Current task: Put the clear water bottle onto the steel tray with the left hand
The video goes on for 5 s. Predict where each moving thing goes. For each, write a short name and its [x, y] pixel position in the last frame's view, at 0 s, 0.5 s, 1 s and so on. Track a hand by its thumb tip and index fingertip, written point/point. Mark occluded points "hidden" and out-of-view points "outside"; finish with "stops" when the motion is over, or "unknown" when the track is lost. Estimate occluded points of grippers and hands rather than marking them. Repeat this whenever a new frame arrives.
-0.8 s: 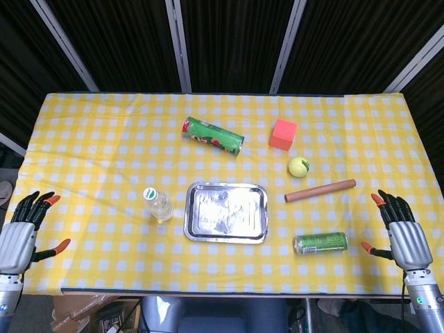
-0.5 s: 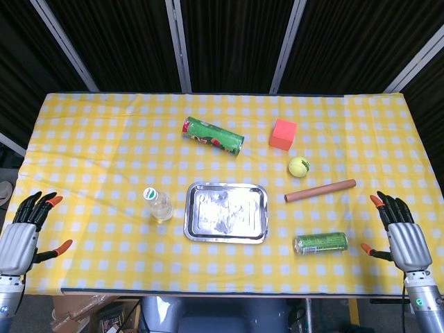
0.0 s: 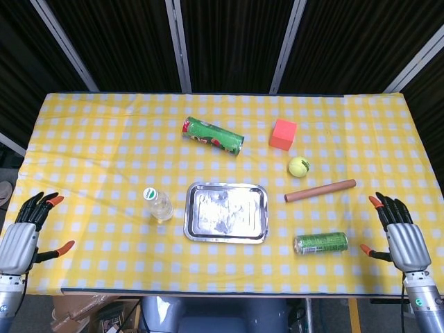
clear water bottle: [159, 205] [159, 205] [159, 205] [158, 203] [175, 201] [200, 201] [214, 201] [190, 203] [185, 204] [188, 198] [176, 195]
left robot hand: [74, 241]/[64, 198] [121, 237]/[117, 194] [151, 225]/[147, 187] [165, 215]/[164, 189] [184, 214]/[185, 193] [211, 217]/[215, 193] [226, 219]/[232, 193] [201, 219]/[205, 196] [195, 220]/[198, 198] [201, 217]/[207, 193] [188, 213]/[192, 190]

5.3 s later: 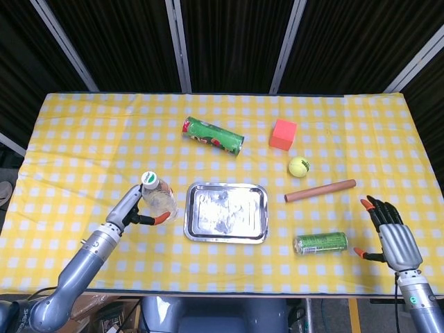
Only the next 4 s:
clear water bottle: [160, 198] [200, 206] [189, 203] [146, 195] [198, 206] [224, 209] [228, 208] stops
left robot hand: [170, 213]/[173, 193] [209, 222]/[212, 201] [200, 218]/[202, 196] [159, 209]/[161, 188] [207, 220]/[210, 200] [233, 221]/[233, 202] [227, 225]/[226, 198] [214, 235]/[213, 191] [122, 220]/[109, 175]

